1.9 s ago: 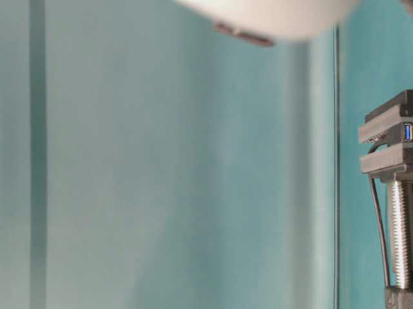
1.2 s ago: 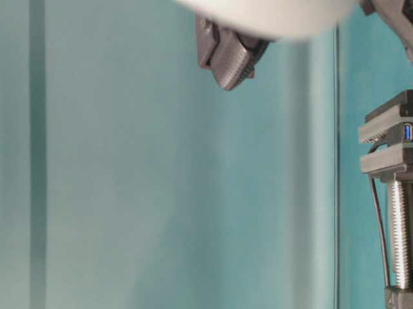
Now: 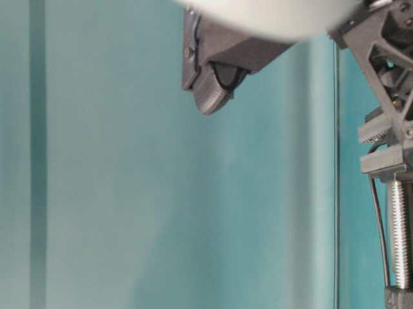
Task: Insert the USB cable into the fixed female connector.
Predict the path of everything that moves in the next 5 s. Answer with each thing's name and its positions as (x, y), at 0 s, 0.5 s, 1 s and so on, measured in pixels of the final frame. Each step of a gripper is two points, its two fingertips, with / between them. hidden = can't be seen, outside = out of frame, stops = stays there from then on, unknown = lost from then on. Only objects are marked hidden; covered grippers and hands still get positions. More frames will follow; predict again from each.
right gripper: outside outside (410, 148)/(412, 148) (410, 146)/(412, 146) (407, 141)/(412, 141) (406, 139)/(412, 139) (405, 137)/(412, 137) (405, 135)/(412, 135) stops

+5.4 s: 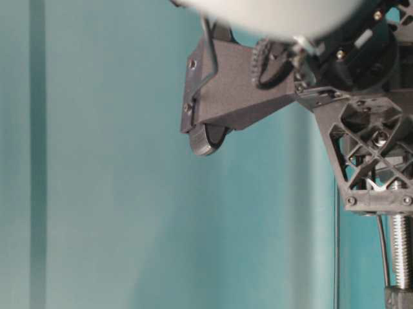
right gripper: (404, 132)/(412, 132) (404, 132)/(412, 132) (404, 132)/(412, 132) (404, 132)/(412, 132) (403, 132)/(412, 132) (393, 133)/(412, 132) (391, 135)/(412, 133) (388, 132)/(412, 127) (369, 96)/(385, 91) outside outside

